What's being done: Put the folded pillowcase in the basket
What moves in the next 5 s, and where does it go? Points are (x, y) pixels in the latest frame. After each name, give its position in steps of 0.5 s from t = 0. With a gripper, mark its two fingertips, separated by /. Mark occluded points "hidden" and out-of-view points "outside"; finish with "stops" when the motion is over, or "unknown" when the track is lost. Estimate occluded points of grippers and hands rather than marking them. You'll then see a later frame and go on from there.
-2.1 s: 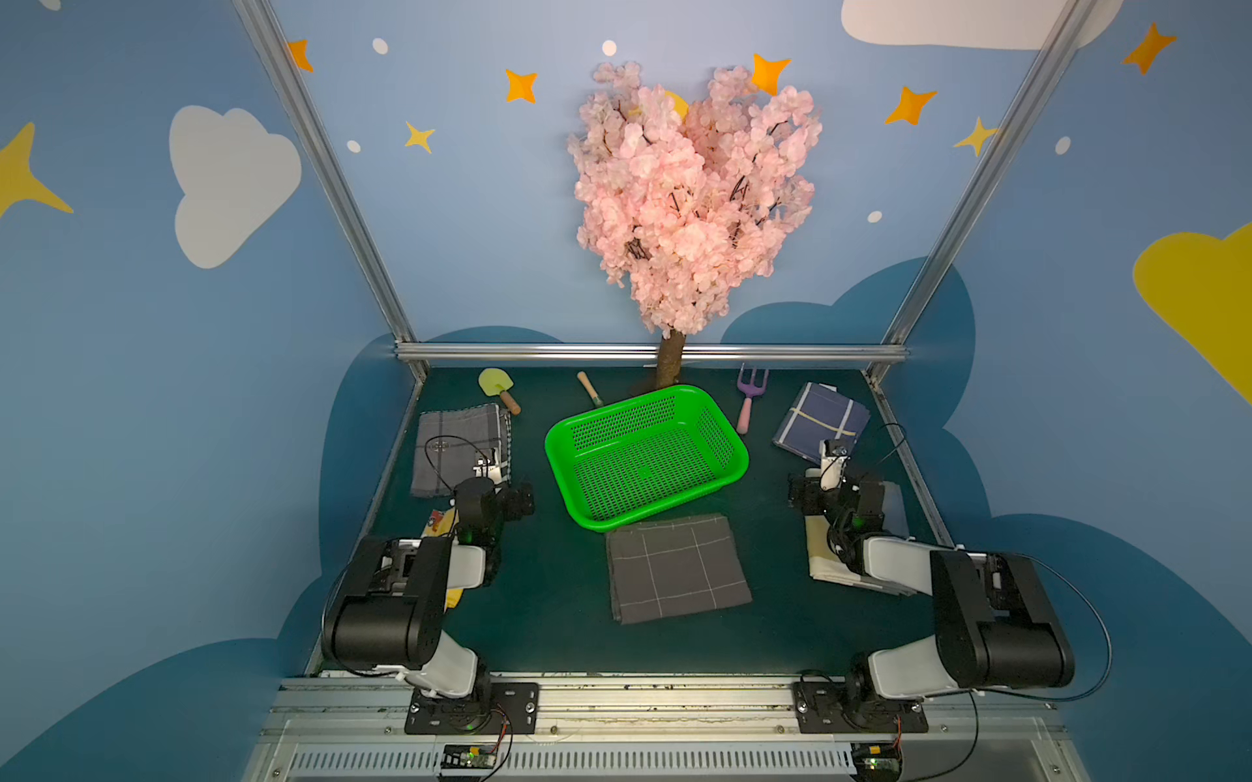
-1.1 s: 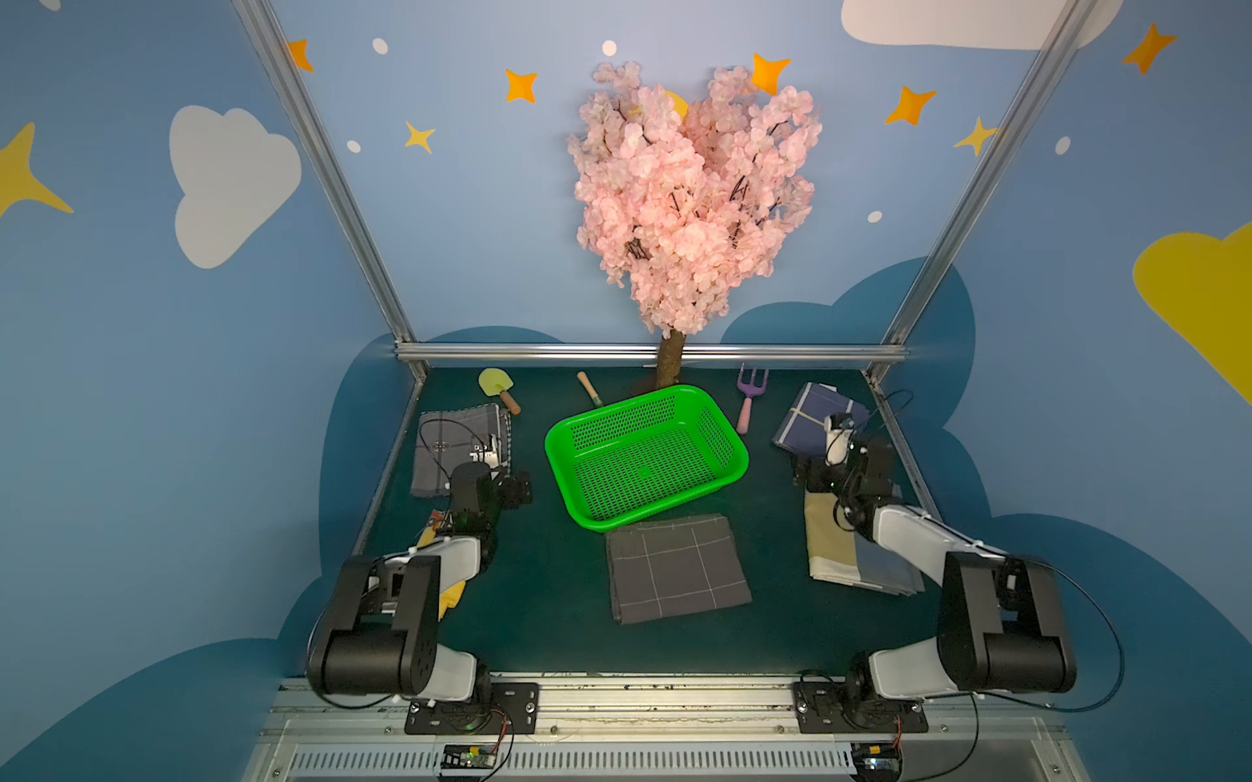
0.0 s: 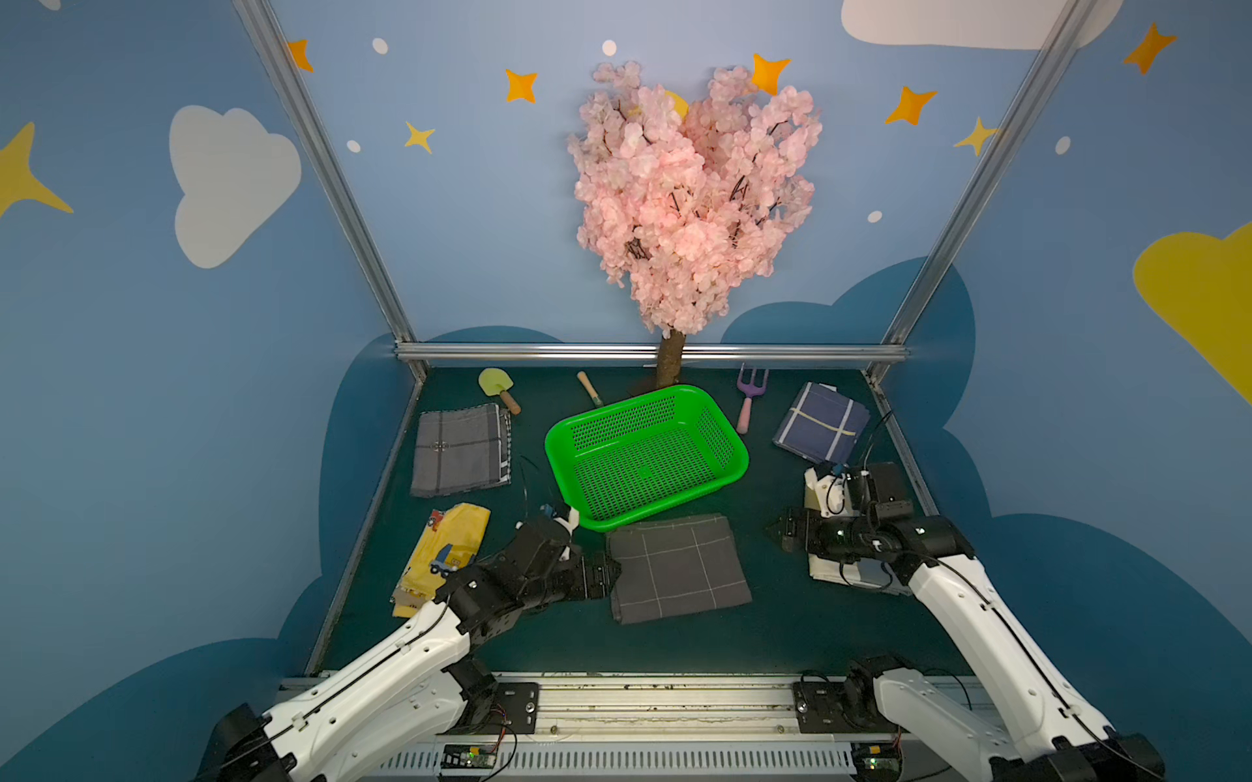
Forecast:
dark grey checked pillowcase: (677, 567) (677, 567) (677, 567) (678, 569) (684, 578) (689, 561) (679, 499) (651, 438) (649, 432) (648, 445) (647, 457)
robot's left gripper: (577, 569)/(619, 565) (585, 590)/(630, 580) (602, 581)/(644, 570) (617, 579)/(638, 574) (642, 591)/(643, 591) (641, 579)/(642, 579) (627, 506)/(628, 506) (603, 456)/(604, 456) (612, 448)/(613, 448) (604, 459)/(612, 457) (586, 450)/(624, 444)
robot's right gripper: (765, 527)/(804, 537) (745, 550)/(778, 564) (729, 578)/(760, 589) (724, 583)/(740, 588) (731, 593)/(733, 593) (741, 563)/(742, 563) (735, 501)/(737, 501) (696, 431)/(697, 431) (696, 431)/(697, 431) (689, 439)/(704, 440) (688, 432)/(711, 432)

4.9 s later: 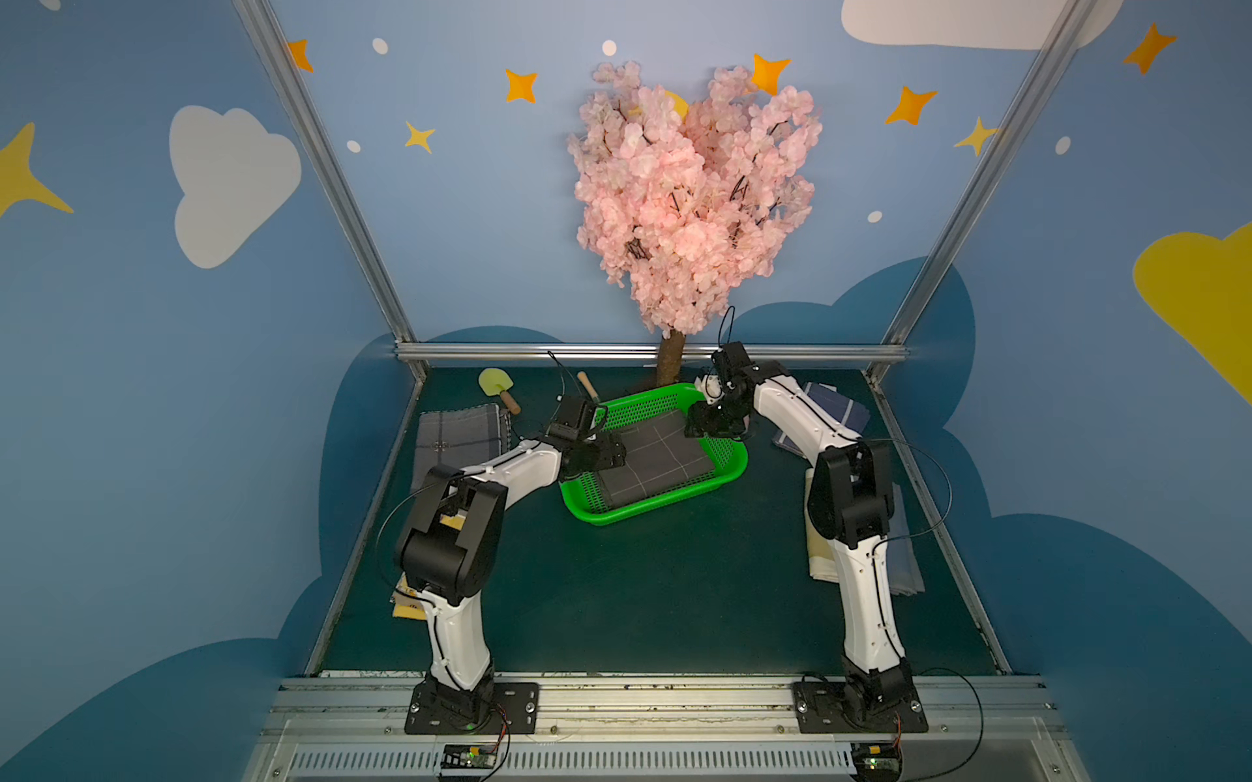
beige and blue striped pillowcase: (859, 532) (859, 532) (859, 532) (859, 532) (859, 532) (859, 532) (863, 532) (849, 542) (813, 558) (785, 571) (785, 570)
robot's left gripper: (588, 456)/(622, 450) (583, 402)/(626, 397) (743, 470)/(784, 479) (790, 524)/(830, 524) (810, 561)/(855, 563) (804, 560)/(849, 564) (816, 564)/(823, 564) (801, 571)/(802, 571) (732, 599)/(732, 599) (722, 597)/(755, 604) (719, 573)/(757, 577)
robot's right gripper: (687, 434)/(710, 434) (706, 404)/(740, 402) (812, 423)/(863, 434) (842, 431)/(893, 452) (841, 433)/(889, 455) (840, 436)/(887, 458) (838, 438)/(884, 460) (828, 447)/(872, 469) (806, 467)/(845, 489) (793, 503)/(830, 529) (809, 524)/(847, 553)

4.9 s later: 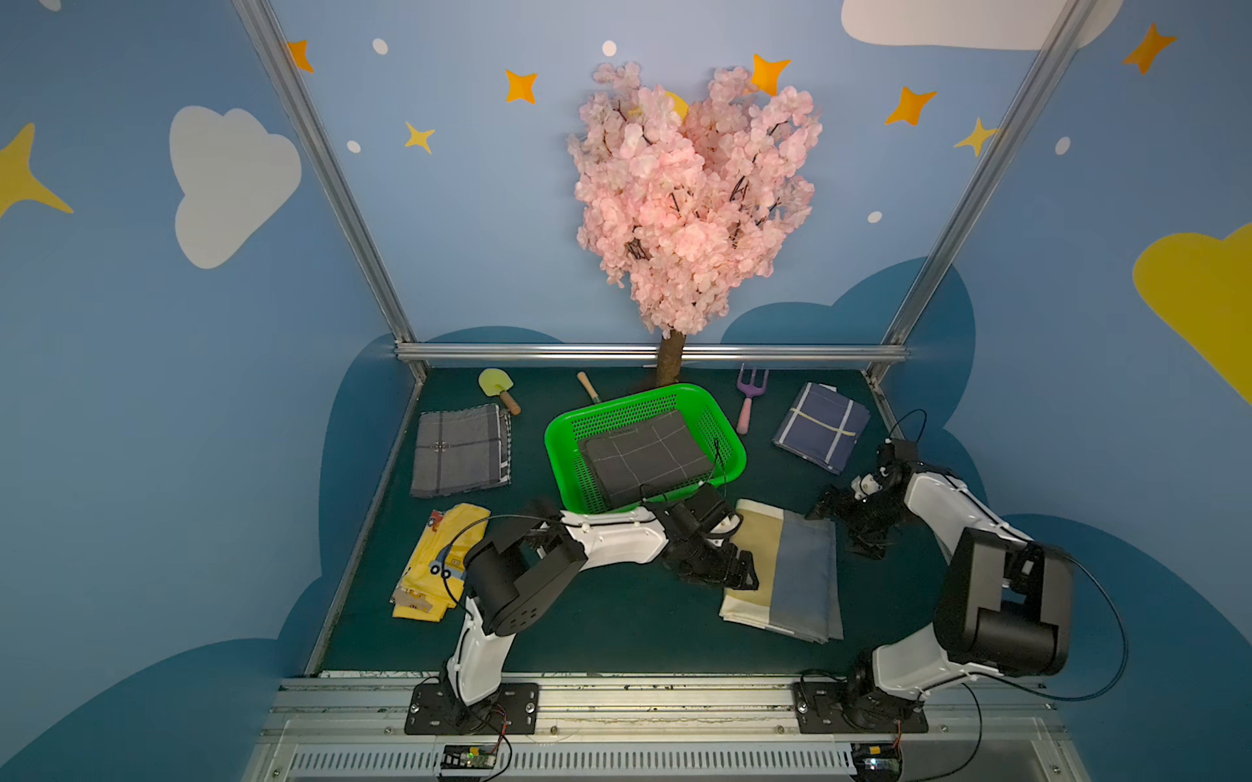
beige and blue striped pillowcase: (785, 571) (788, 569) (792, 565) (788, 565) (792, 542) (778, 506) (738, 452) (682, 427) (658, 427) (652, 438) (650, 444)
robot's left gripper: (716, 578)/(755, 584) (736, 566)/(770, 565) (748, 565)/(757, 565) (749, 567)/(749, 567) (745, 555)/(745, 555) (761, 509)/(761, 509) (701, 462)/(702, 462) (651, 429)/(651, 429) (624, 439)/(624, 439) (623, 455)/(623, 455) (619, 468)/(619, 468)
robot's right gripper: (807, 517)/(846, 545) (808, 532)/(842, 562) (807, 538)/(825, 554) (806, 548)/(806, 548) (808, 520)/(808, 520) (802, 479)/(802, 479) (754, 427)/(754, 427) (692, 395)/(692, 396) (671, 400)/(672, 400) (668, 413)/(669, 414) (667, 424)/(667, 424)

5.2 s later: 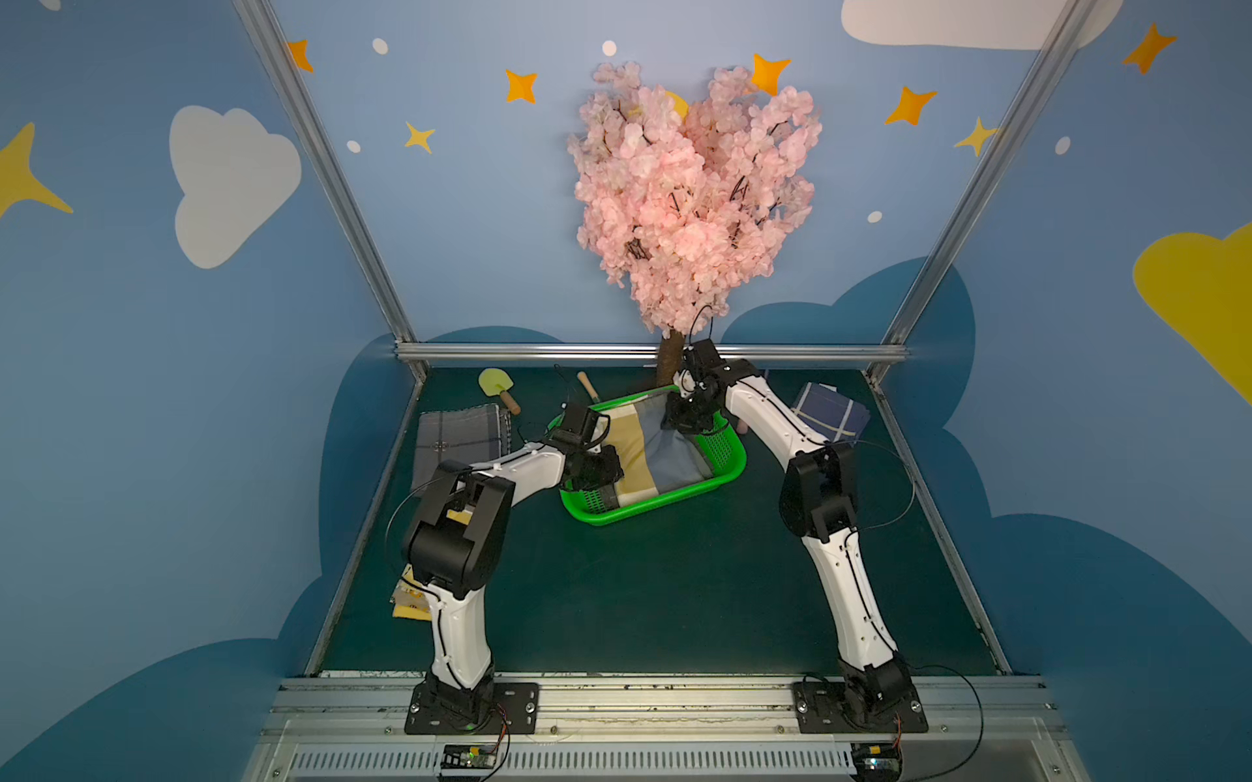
navy plaid pillowcase: (822, 426) (822, 426) (822, 426) (822, 426) (822, 426) (822, 426) (821, 426) (820, 426) (817, 427) (811, 455) (810, 485)
robot's left gripper: (614, 474)/(621, 471) (594, 466)/(626, 457) (614, 422)/(651, 416) (675, 461)/(713, 464) (690, 481)/(728, 486) (686, 488)/(724, 493) (684, 490)/(722, 495) (682, 491)/(720, 497) (680, 490)/(719, 496) (702, 512)/(743, 519) (731, 547)/(772, 546)
robot's right gripper: (662, 425)/(672, 428) (660, 434)/(691, 441) (701, 380)/(740, 390) (824, 421)/(862, 449) (826, 451)/(854, 482) (827, 455)/(851, 484) (825, 447)/(847, 475) (821, 446)/(836, 464) (822, 460)/(822, 460) (821, 494)/(821, 494) (820, 517)/(820, 517)

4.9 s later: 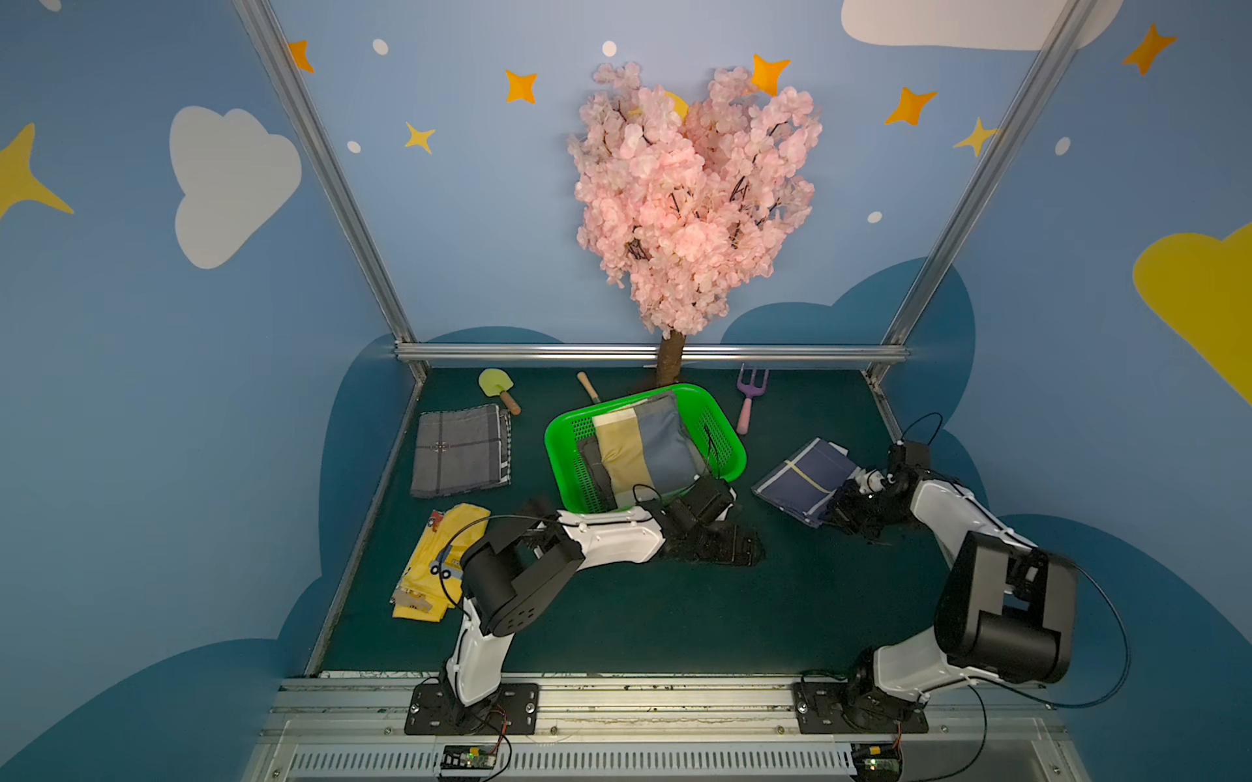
navy plaid pillowcase: (810, 483) (808, 495) (807, 513) (803, 536) (792, 552) (754, 562) (744, 567) (738, 563) (730, 563) (730, 561) (739, 532)
robot's left gripper: (721, 550)/(764, 552) (767, 541)/(797, 528) (776, 544)/(805, 526) (789, 535)/(789, 535) (787, 546)/(787, 546) (721, 559)/(721, 559) (707, 564)/(708, 564) (702, 557)/(702, 557) (701, 554)/(701, 554) (701, 550)/(701, 550) (709, 536)/(709, 536)
robot's right gripper: (820, 516)/(820, 516) (818, 528)/(818, 528) (813, 538)/(813, 538) (801, 565)/(803, 567) (794, 527)/(828, 559) (792, 516)/(825, 546) (774, 526)/(803, 549) (762, 538)/(791, 555) (753, 547)/(769, 554) (762, 555)/(762, 555) (762, 514)/(762, 514)

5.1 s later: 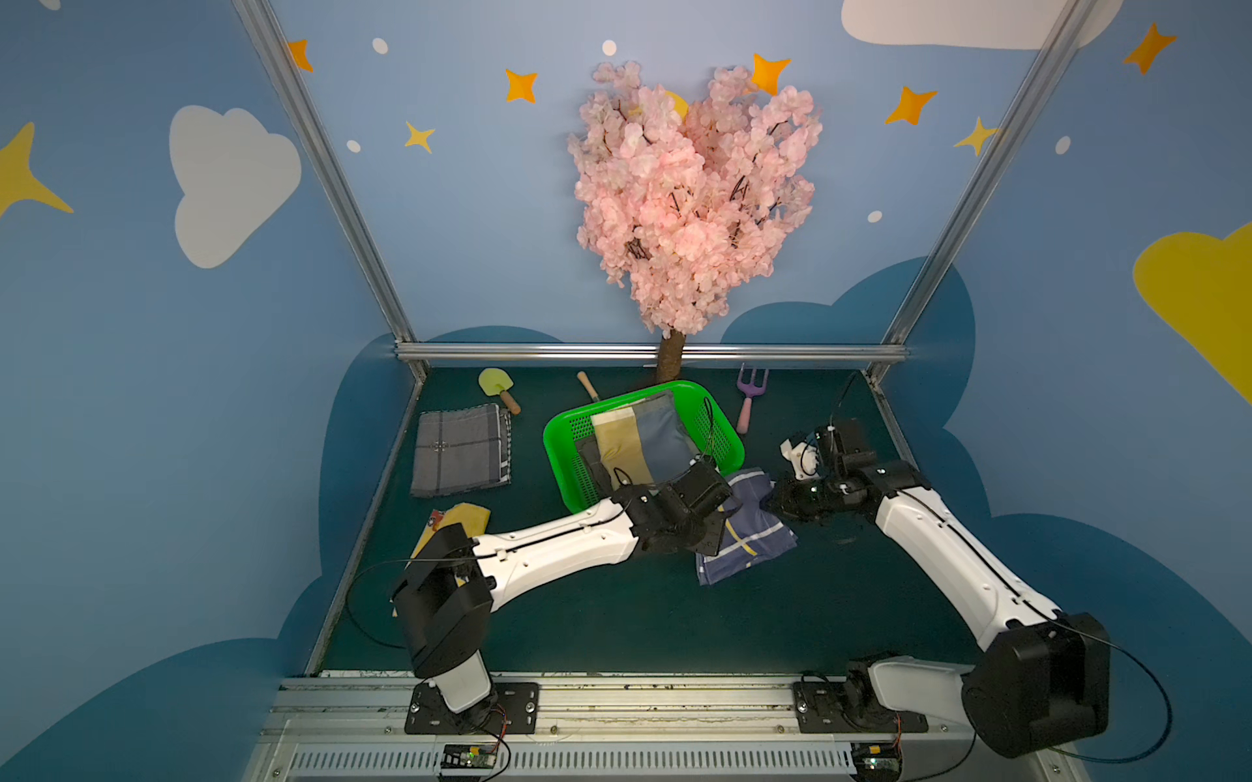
navy plaid pillowcase: (741, 526) (713, 460) (680, 427) (662, 425) (655, 438) stops
robot's left gripper: (709, 527)/(710, 528) (686, 465)/(686, 465) (636, 431)/(636, 431) (625, 430)/(625, 430) (620, 444)/(620, 444) (590, 456)/(630, 451) (563, 424)/(610, 417) (474, 475)/(525, 457) (418, 513)/(467, 481) (405, 567)/(450, 530) (409, 574)/(454, 539)
robot's right gripper: (761, 505)/(761, 506) (736, 438)/(736, 438) (699, 398)/(700, 398) (686, 402)/(686, 402) (680, 417)/(680, 417) (672, 414)/(695, 419) (680, 401)/(708, 405) (675, 426)/(707, 426) (543, 526)/(574, 510) (497, 547)/(530, 533) (488, 544)/(521, 533)

